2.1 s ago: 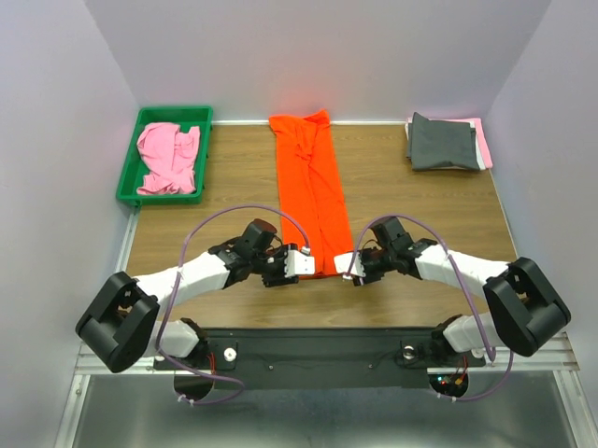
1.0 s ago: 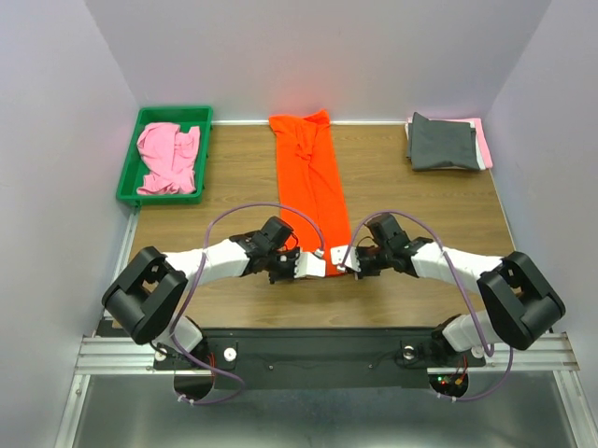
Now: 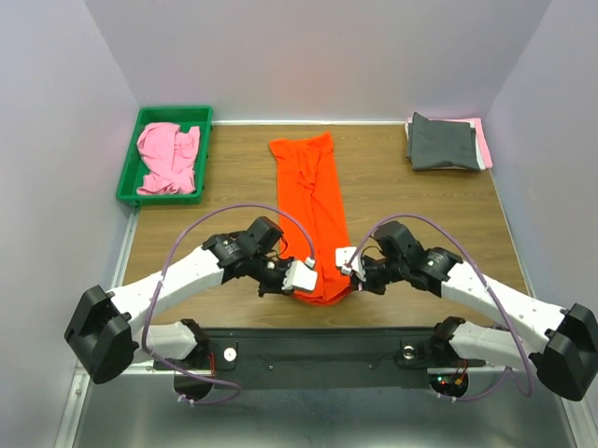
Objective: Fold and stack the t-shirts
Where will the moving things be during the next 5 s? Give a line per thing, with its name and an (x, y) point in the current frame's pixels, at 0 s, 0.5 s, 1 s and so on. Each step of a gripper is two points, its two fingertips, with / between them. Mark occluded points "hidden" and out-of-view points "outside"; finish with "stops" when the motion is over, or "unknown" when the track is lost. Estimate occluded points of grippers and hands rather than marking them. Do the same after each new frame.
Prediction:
orange t-shirt: (311, 219) (310, 208) (309, 201) (308, 196) (308, 192) (305, 187) stops
robot's left gripper: (292, 293)/(292, 293) (287, 247)/(287, 247) (285, 217)/(285, 217) (283, 200)/(283, 200) (285, 191)/(285, 191) (278, 187)/(278, 190) (258, 180)/(262, 191) (274, 233)/(275, 245) (279, 227)/(279, 240) (280, 232)/(280, 241) (280, 232)/(280, 243)
robot's right gripper: (348, 288)/(348, 288) (346, 255)/(346, 255) (339, 224)/(339, 224) (336, 206)/(336, 206) (336, 195)/(336, 195) (331, 189)/(332, 186) (340, 189)/(345, 182) (339, 246)/(339, 241) (337, 240)/(338, 235) (334, 240)/(335, 231) (332, 241)/(332, 238)

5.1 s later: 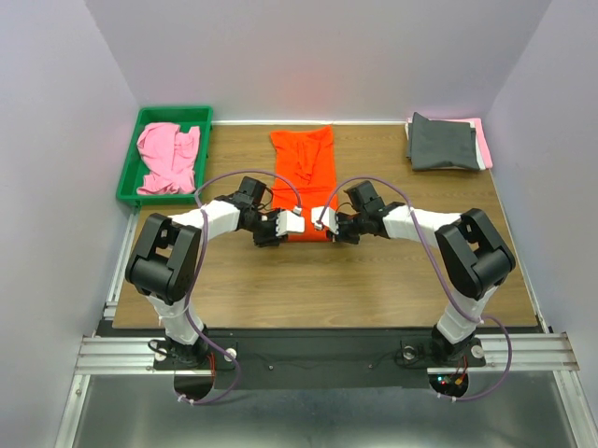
orange t-shirt: (305, 186) (305, 186) (305, 183) (304, 187) (305, 206) (306, 225) (306, 239) (303, 236) (304, 252) (299, 267) (299, 267)
robot's left gripper: (280, 234)/(279, 244) (279, 238)/(279, 244) (278, 230)/(278, 230) (276, 227)/(276, 227) (271, 260)/(271, 260) (272, 273)/(272, 273) (272, 236)/(272, 236) (275, 208)/(275, 208) (272, 230)/(272, 230) (268, 234)/(269, 245) (295, 234)/(295, 246)
robot's right gripper: (332, 240)/(332, 238) (331, 238)/(331, 238) (330, 230)/(330, 230) (335, 226)/(335, 226) (338, 254)/(338, 254) (338, 269)/(338, 269) (337, 233)/(337, 233) (331, 211)/(331, 211) (329, 228)/(329, 228) (322, 233)/(324, 228) (303, 222)/(303, 222)

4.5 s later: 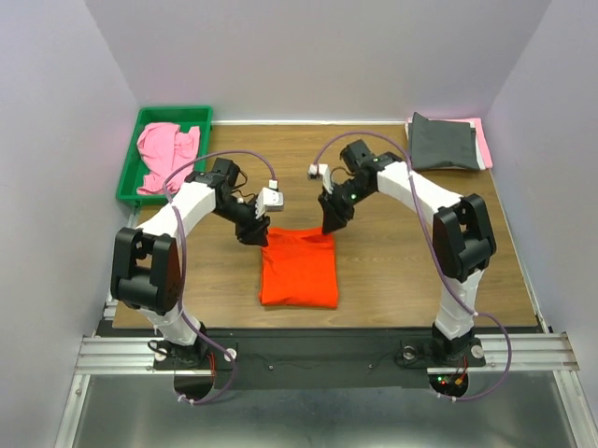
robot's left gripper: (268, 234)/(269, 245) (295, 234)/(295, 246) (299, 242)/(299, 251) (299, 249)/(299, 249) (301, 244)/(301, 244) (301, 231)/(301, 231) (303, 225)/(303, 225) (301, 229)/(301, 229) (298, 226)/(298, 226) (296, 223)/(296, 223) (295, 217)/(295, 225)
robot's right gripper: (322, 233)/(324, 228) (303, 222)/(303, 222) (299, 228)/(299, 228) (296, 235)/(296, 235) (299, 244)/(299, 244) (299, 247)/(299, 247) (299, 246)/(299, 246) (297, 225)/(298, 225) (299, 231)/(299, 231) (300, 236)/(300, 236) (303, 209)/(306, 208)

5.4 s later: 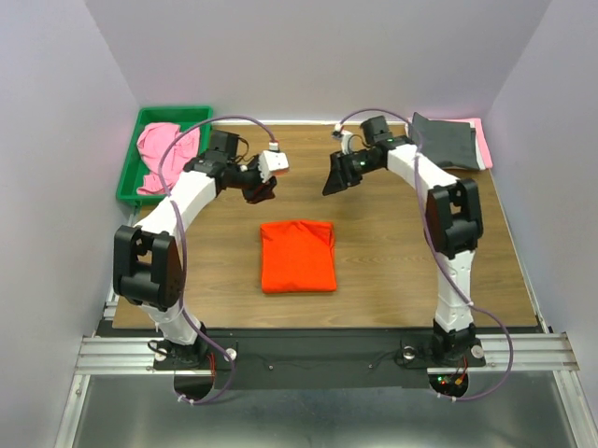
orange t-shirt: (298, 257) (298, 257) (298, 257) (298, 256) (298, 255) (297, 252) (294, 240) (297, 229) (297, 228) (298, 225) (299, 223)
robot's left gripper: (273, 187)/(276, 197) (261, 219)/(266, 227) (262, 226)/(266, 233) (262, 223)/(266, 230) (265, 224)/(265, 225) (261, 223)/(261, 223) (261, 212)/(261, 212) (259, 185)/(268, 191) (284, 202)/(291, 202) (282, 203)/(289, 199) (286, 228)/(292, 224)
robot's right gripper: (321, 194)/(328, 192) (320, 221)/(326, 217) (323, 230)/(329, 225) (328, 228)/(328, 228) (326, 223)/(326, 223) (328, 220)/(328, 220) (329, 216)/(329, 216) (329, 190)/(344, 185) (300, 196)/(309, 201) (309, 198)/(318, 206) (297, 226)/(307, 234)

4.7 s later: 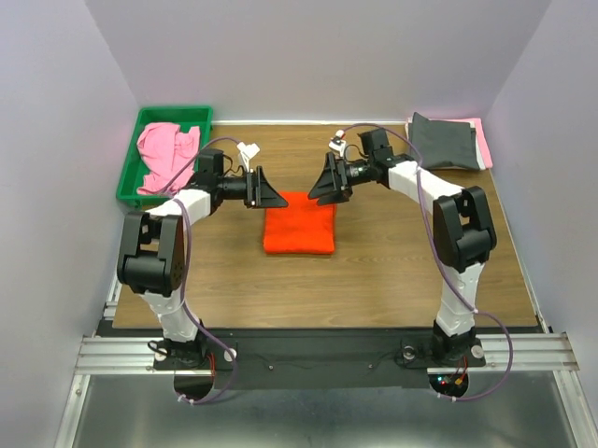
orange t-shirt: (299, 223) (299, 222) (299, 223) (299, 224) (299, 224) (299, 224) (299, 224) (300, 224) (304, 222) (310, 223) (320, 220)
robot's left gripper: (283, 205)/(288, 204) (284, 232)/(290, 227) (287, 233)/(292, 231) (283, 252)/(287, 248) (275, 221)/(280, 224) (318, 227)/(321, 241) (331, 242)/(331, 256) (332, 252)/(332, 252) (339, 232)/(339, 232) (342, 232)/(342, 232) (340, 215)/(343, 225)
robot's right gripper: (307, 198)/(316, 204) (304, 223)/(313, 232) (290, 236)/(300, 242) (311, 244)/(319, 250) (312, 220)/(319, 225) (349, 211)/(362, 219) (353, 216)/(367, 226) (351, 215)/(364, 226) (332, 212)/(342, 224) (325, 203)/(330, 210) (331, 199)/(331, 199)

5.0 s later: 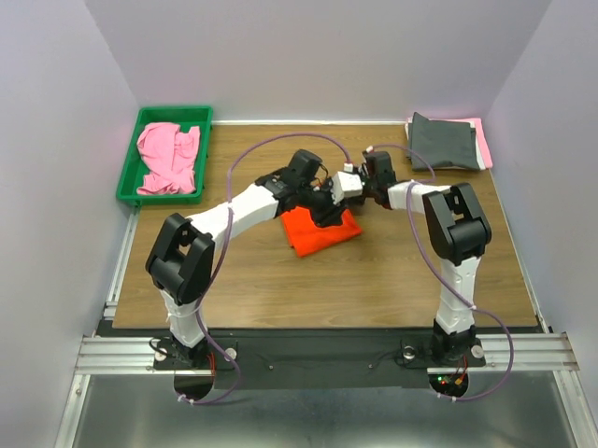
orange t-shirt: (320, 220) (356, 183) (380, 155) (394, 144) (401, 139) (407, 132) (416, 131) (424, 129) (433, 132) (440, 137) (443, 140)
robot's left gripper: (339, 212)/(341, 223) (301, 185)/(312, 199) (293, 192)/(305, 205) (291, 188)/(305, 203) (292, 188)/(306, 204) (292, 188)/(306, 204) (293, 188)/(306, 206) (294, 191)/(307, 208) stops
robot's right gripper: (332, 197)/(332, 197) (363, 155)/(363, 155) (383, 130)/(383, 130) (400, 118)/(400, 118) (405, 111)/(405, 111) (410, 104)/(410, 104) (415, 100)/(415, 100) (434, 101)/(434, 101) (450, 105)/(450, 105) (461, 113)/(461, 113) (467, 123)/(467, 123)

